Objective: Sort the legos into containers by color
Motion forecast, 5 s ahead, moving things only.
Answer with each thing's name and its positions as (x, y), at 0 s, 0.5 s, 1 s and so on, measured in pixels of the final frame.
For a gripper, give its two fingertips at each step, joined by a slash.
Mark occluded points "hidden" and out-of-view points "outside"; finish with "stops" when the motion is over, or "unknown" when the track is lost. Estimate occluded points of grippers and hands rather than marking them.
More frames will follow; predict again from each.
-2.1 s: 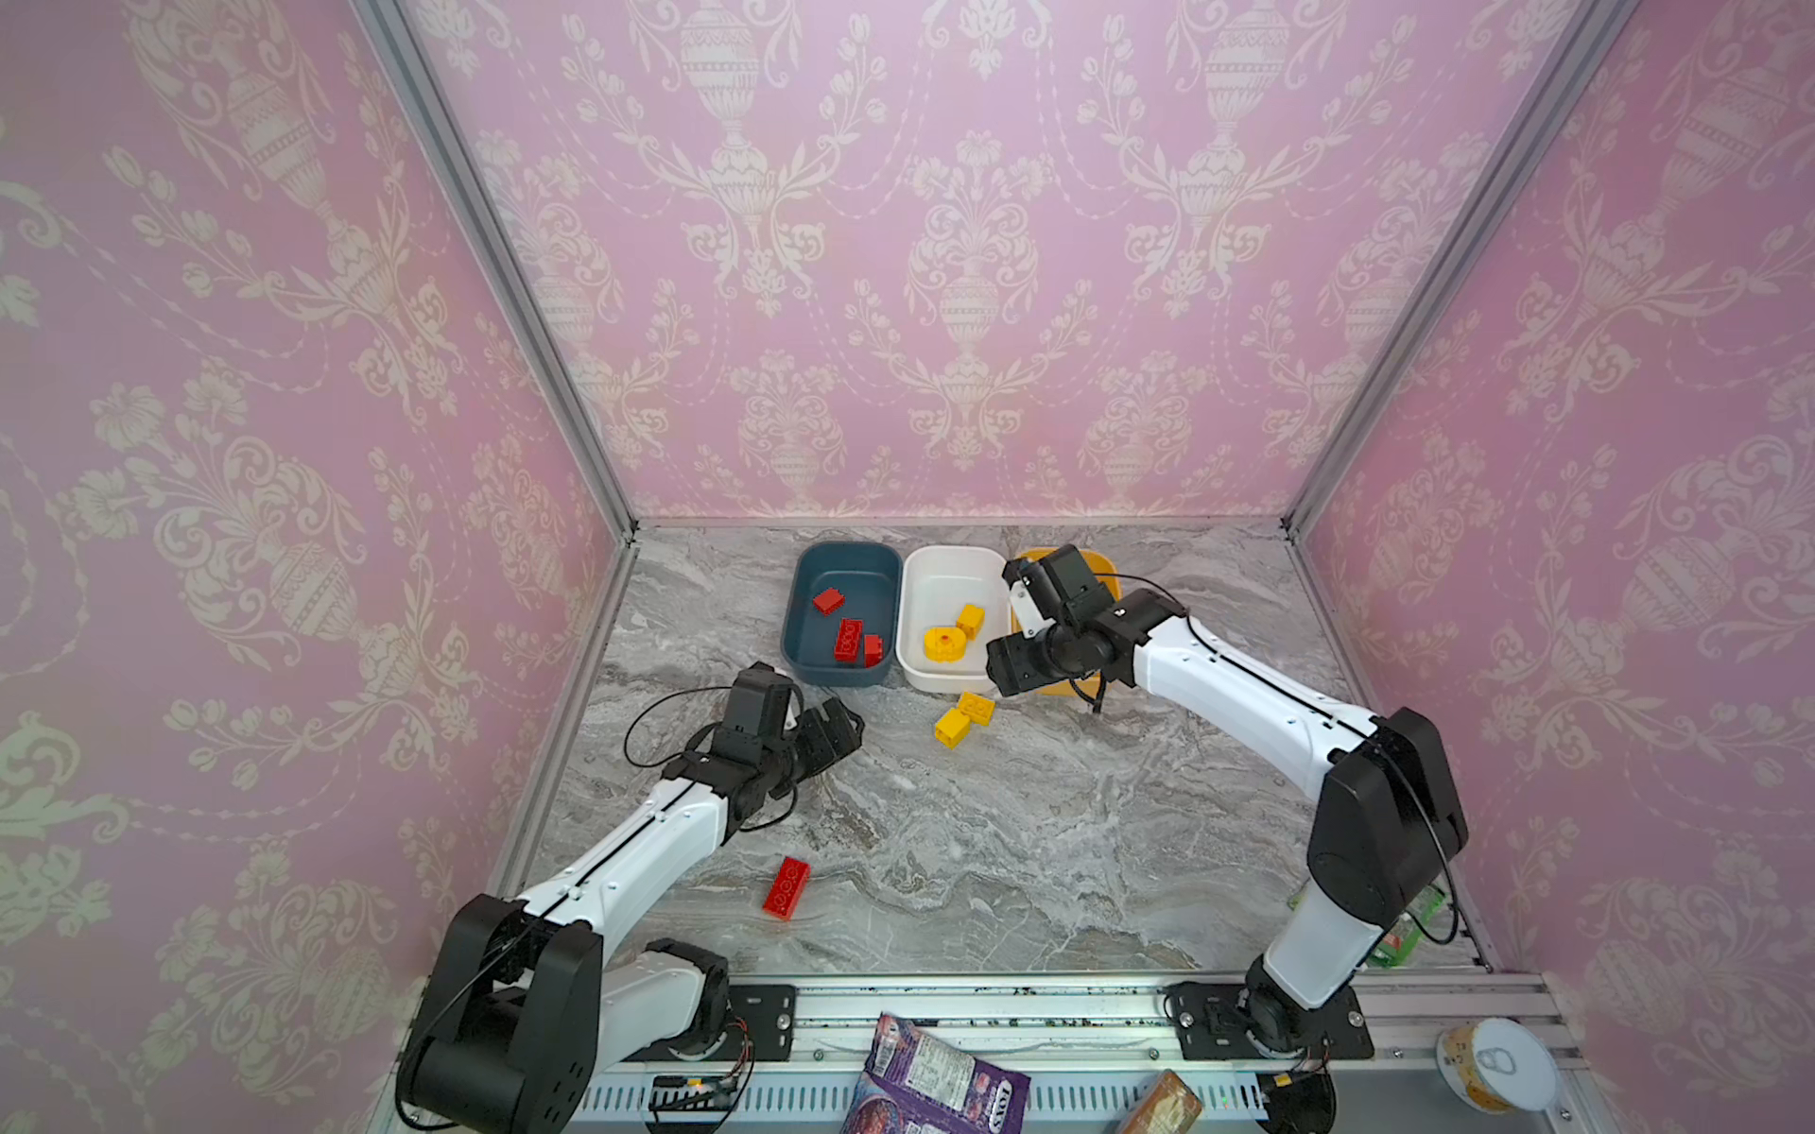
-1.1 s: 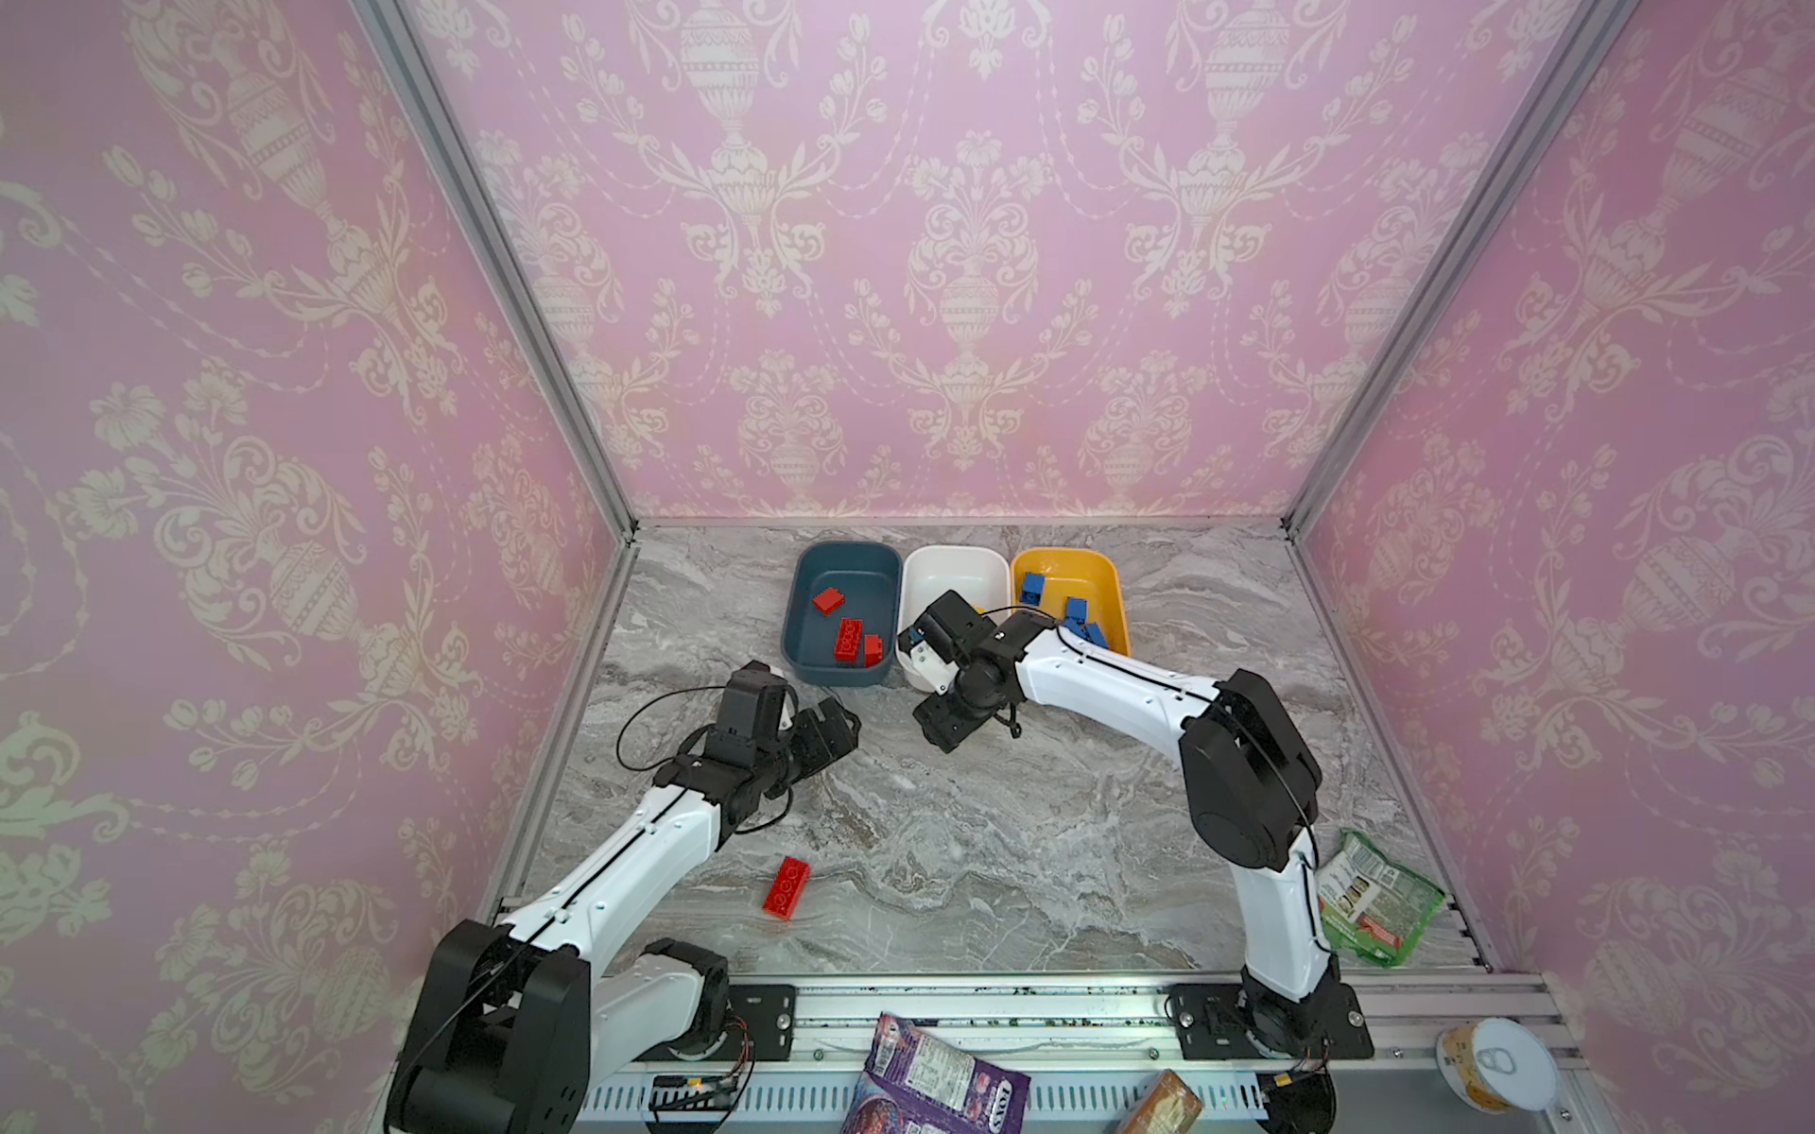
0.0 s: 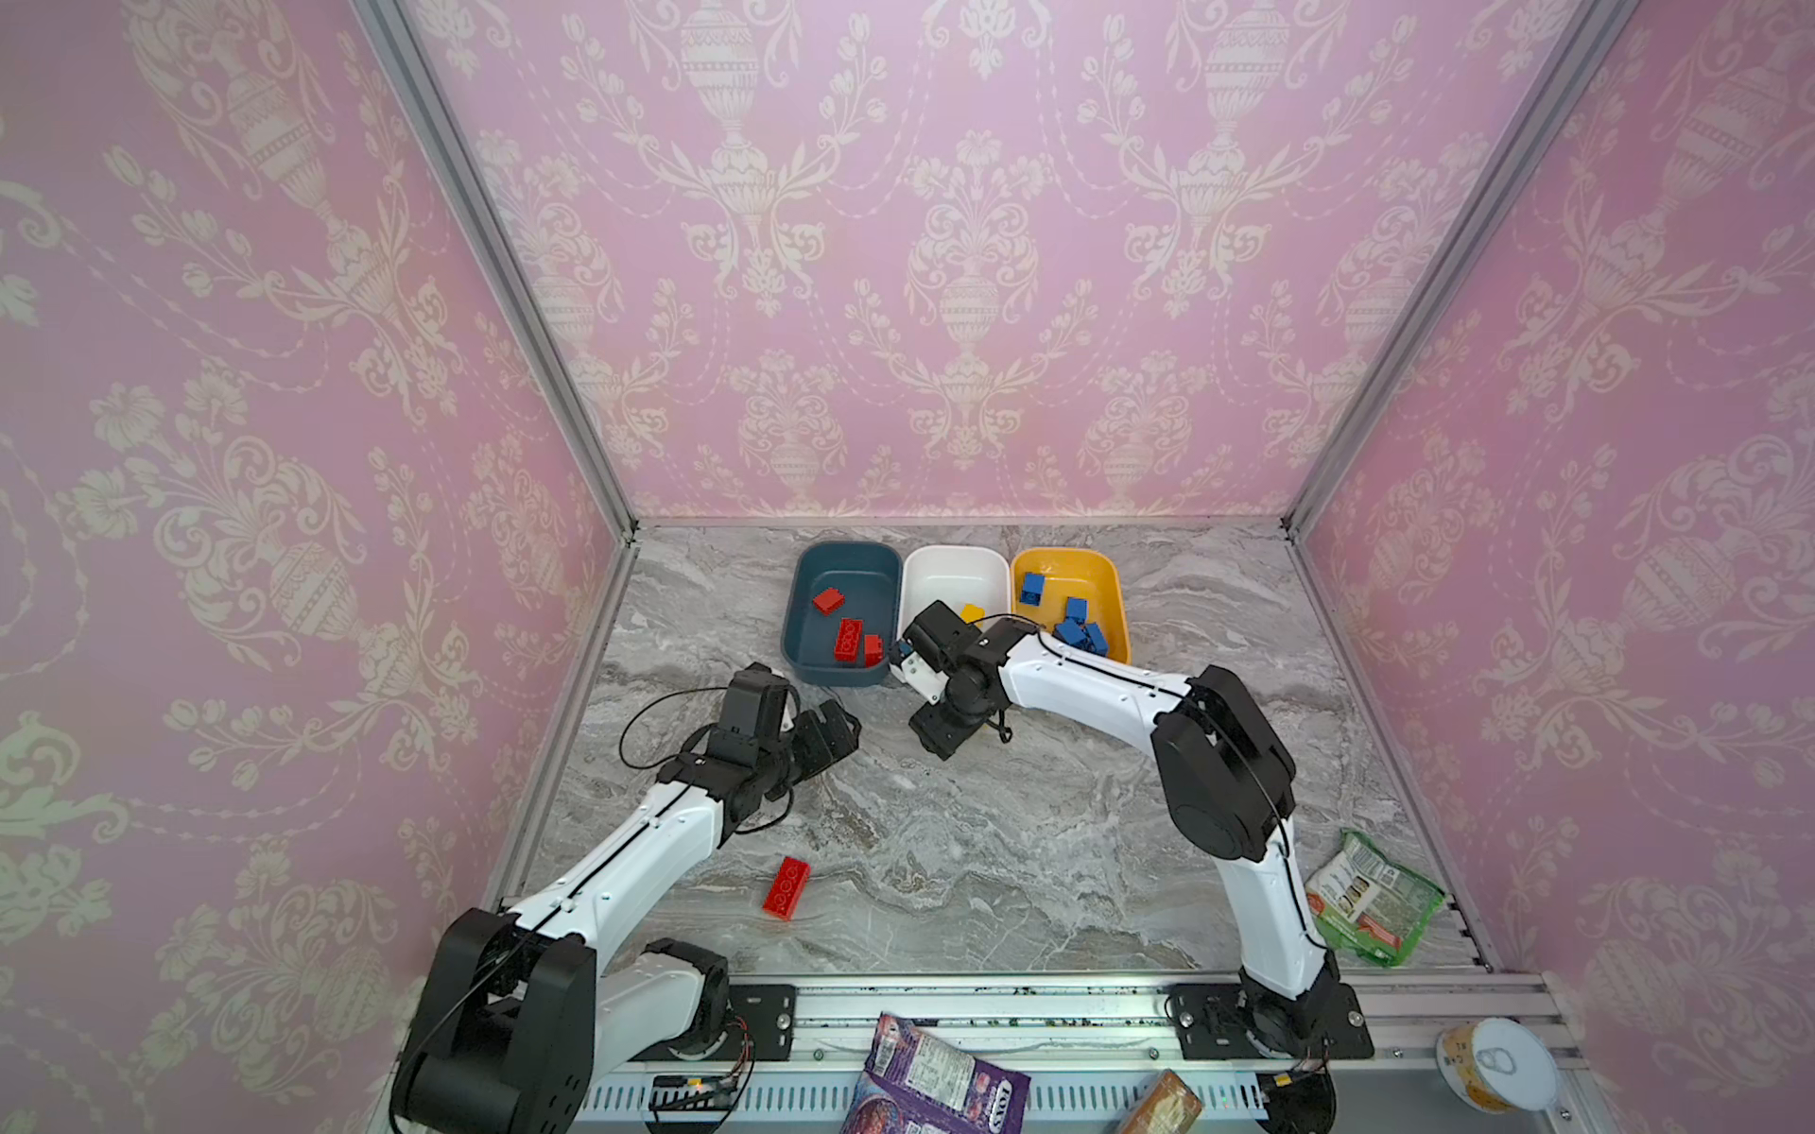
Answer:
oblong yellow lego brick: hidden hidden hidden hidden hidden (939, 655) hidden (981, 646) (979, 649) hidden (978, 649)
robot's left gripper: (805, 759)/(858, 726) (806, 761)/(858, 728) (806, 761)/(858, 728) (806, 761)/(858, 728) (805, 761)/(858, 728) (805, 761)/(858, 727) (805, 756)/(857, 722) (804, 757)/(857, 723) (803, 761)/(855, 727) (788, 789)/(846, 758) (761, 849)/(831, 822)
robot's right gripper: (927, 747)/(957, 716) (923, 748)/(955, 717) (922, 745)/(953, 715) (926, 748)/(952, 723) (930, 744)/(950, 724) (938, 696)/(961, 677) (958, 621)/(983, 609) (963, 635)/(994, 619) (961, 637)/(997, 619) (971, 653)/(1016, 632) (978, 683)/(1030, 659)

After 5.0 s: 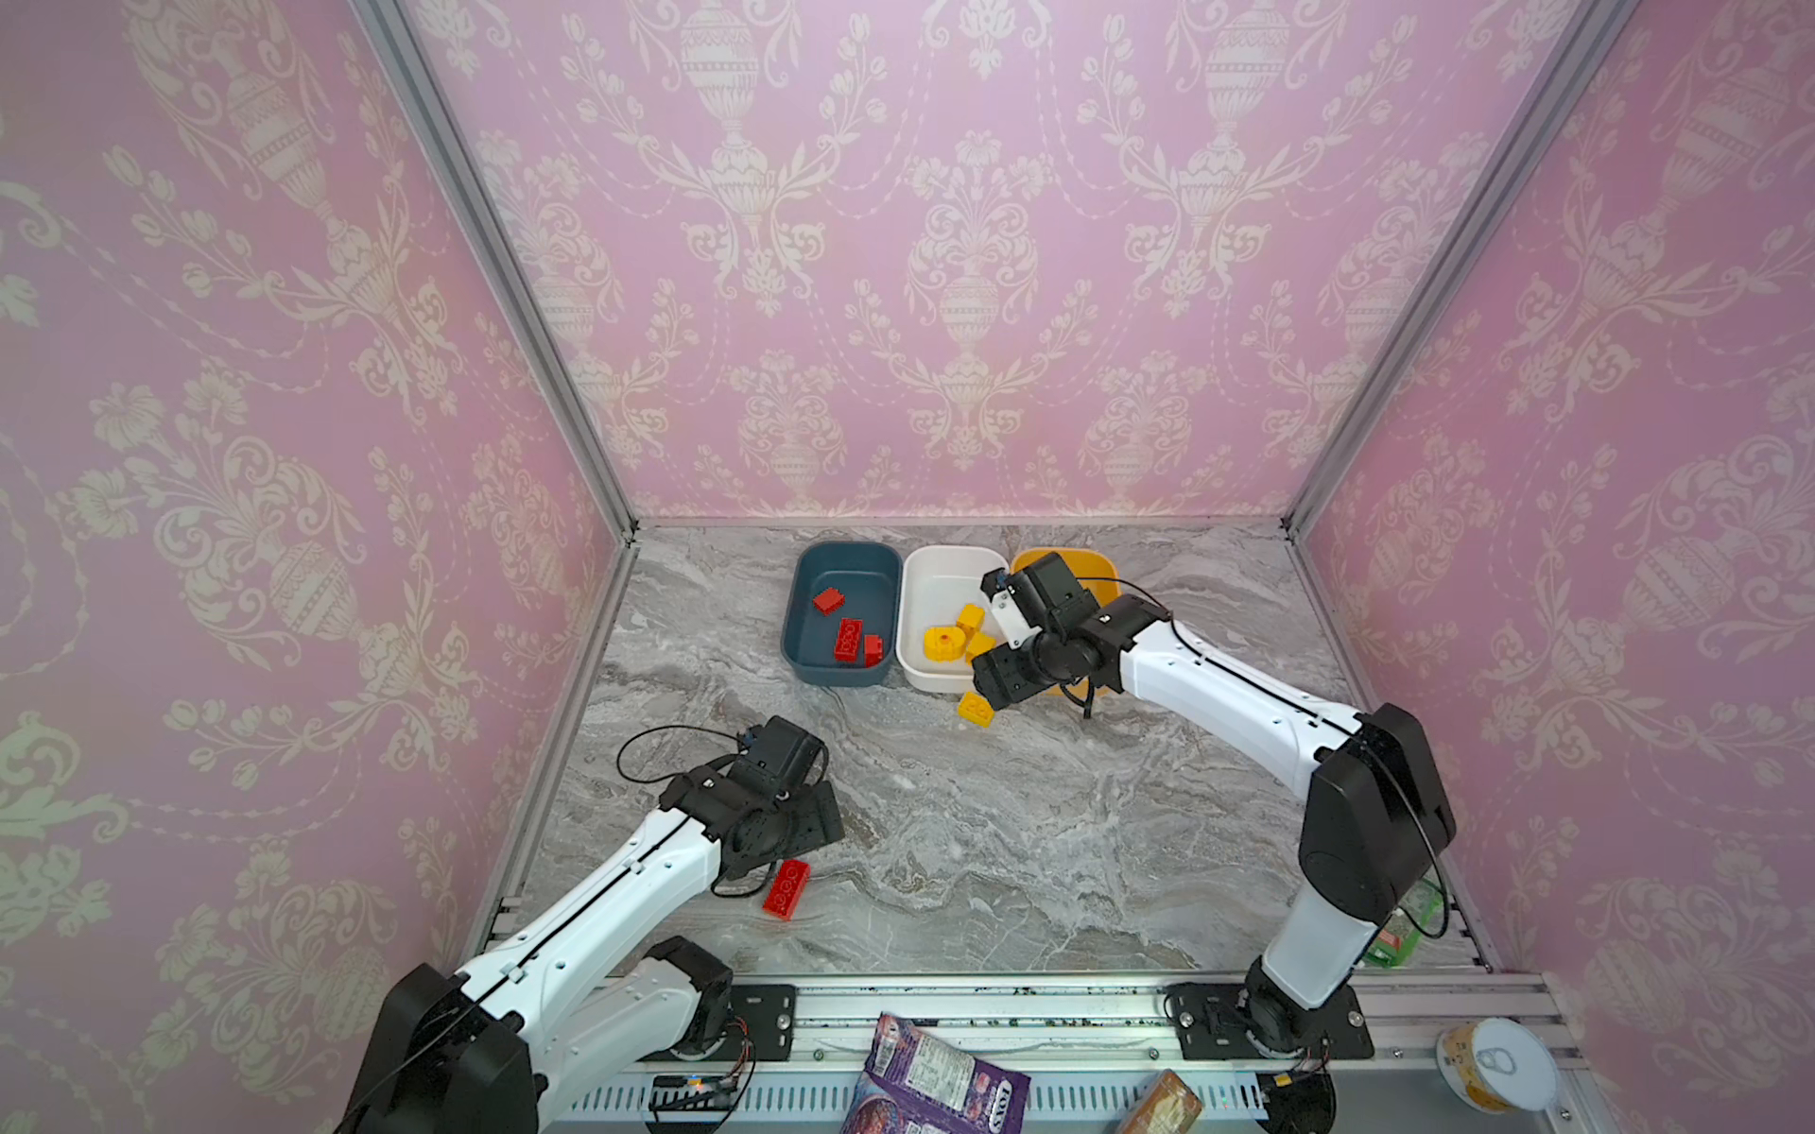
long red lego brick: (786, 887) (786, 887) (789, 889) (793, 888) (803, 879) hidden hidden hidden (811, 632) hidden hidden
robot's left gripper: (761, 849)/(831, 822) (758, 887)/(828, 867) (766, 900)/(821, 885) (779, 898)/(808, 890) (797, 864)/(822, 857) (822, 708)/(846, 702) (826, 620)/(848, 616) (820, 615)/(842, 614) (805, 615)/(844, 615) (800, 611)/(844, 609) (791, 637)/(846, 629)
robot's right gripper: (978, 683)/(1030, 659) (981, 687)/(1034, 663) (987, 693)/(1041, 671) (992, 700)/(1046, 679) (998, 704)/(1052, 684) (1005, 705)/(1060, 686) (1006, 705)/(1062, 687) (1005, 703)/(1061, 686) (1004, 704)/(1060, 687) (989, 716)/(1042, 696) (975, 743)/(1020, 717)

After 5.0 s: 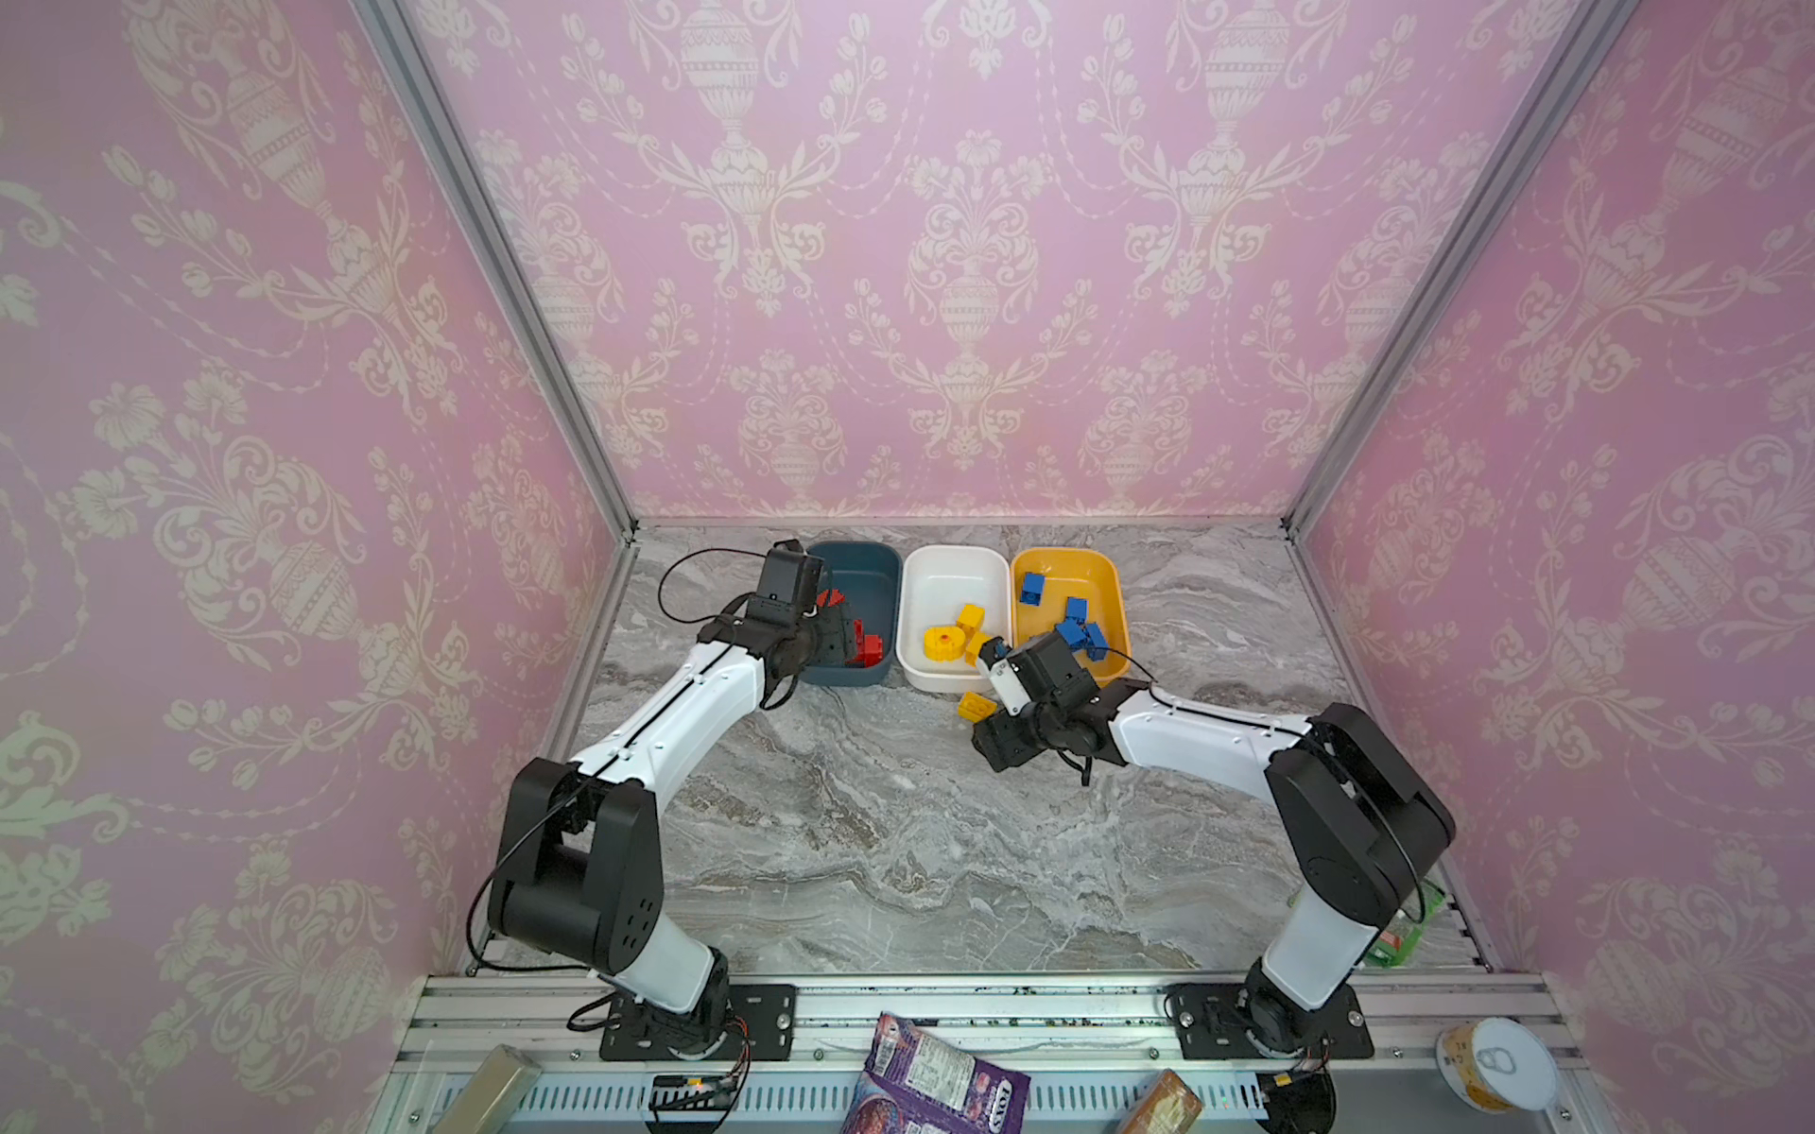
yellow lego brick: (976, 709) (976, 709) (976, 709) (976, 709) (973, 709) (964, 731) (969, 694) (957, 611) (941, 597) stops
robot's left gripper: (791, 637)/(846, 629) (787, 646)/(845, 634) (787, 646)/(845, 634) (788, 647)/(846, 634) (787, 648)/(845, 634) (783, 656)/(843, 641) (780, 681)/(842, 665) (779, 696)/(842, 679) (777, 703)/(841, 685) (775, 700)/(840, 681) (751, 685)/(822, 674)
robot's right gripper: (975, 743)/(1020, 716) (966, 736)/(1006, 710) (961, 731)/(999, 706) (961, 724)/(989, 706) (961, 722)/(978, 709) (957, 743)/(974, 729) (965, 720)/(983, 705) (952, 619)/(971, 608) (935, 602)/(954, 591) (931, 609)/(965, 591) (947, 613)/(1003, 585)

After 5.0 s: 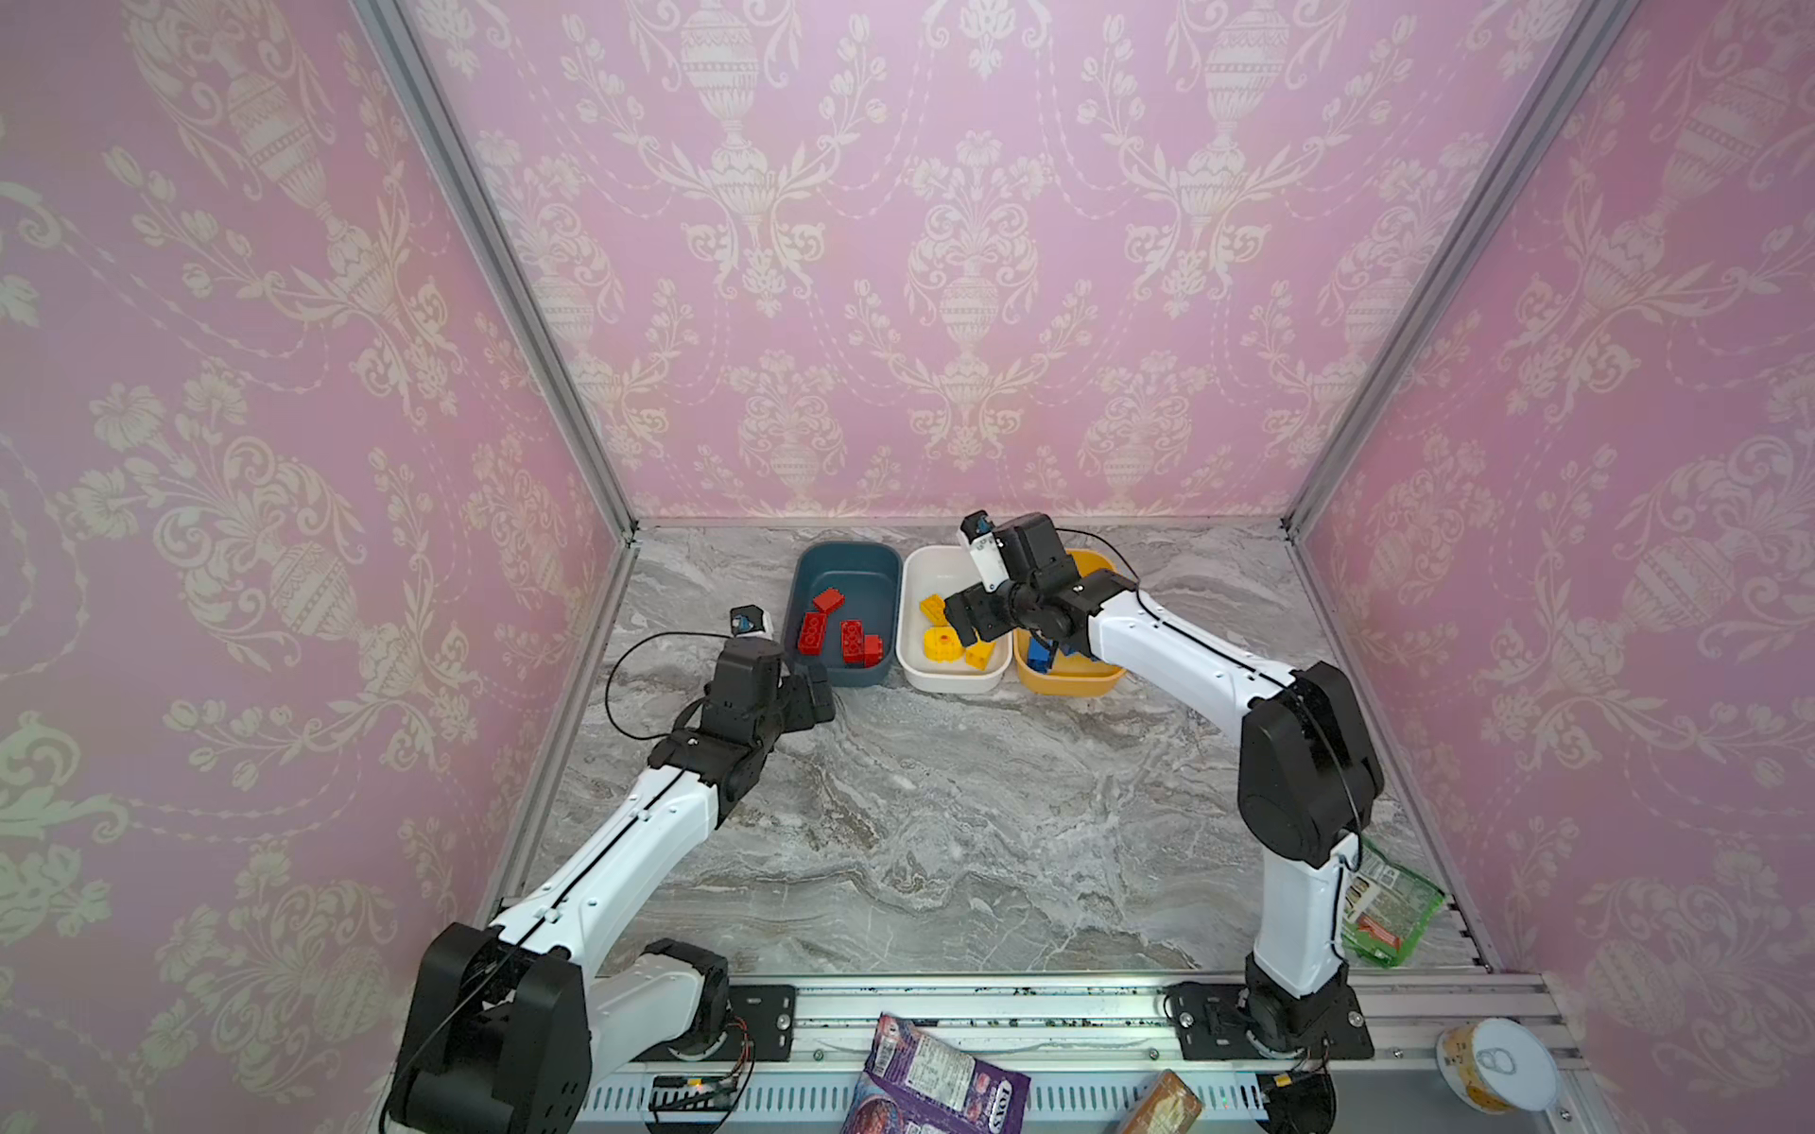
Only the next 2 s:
robot's left gripper: (751, 685)/(822, 674) (706, 668)/(779, 656) (673, 681)/(745, 666) stops
robot's right gripper: (947, 613)/(1003, 585) (1052, 634)/(1117, 617) (1148, 671)/(1219, 670) stops

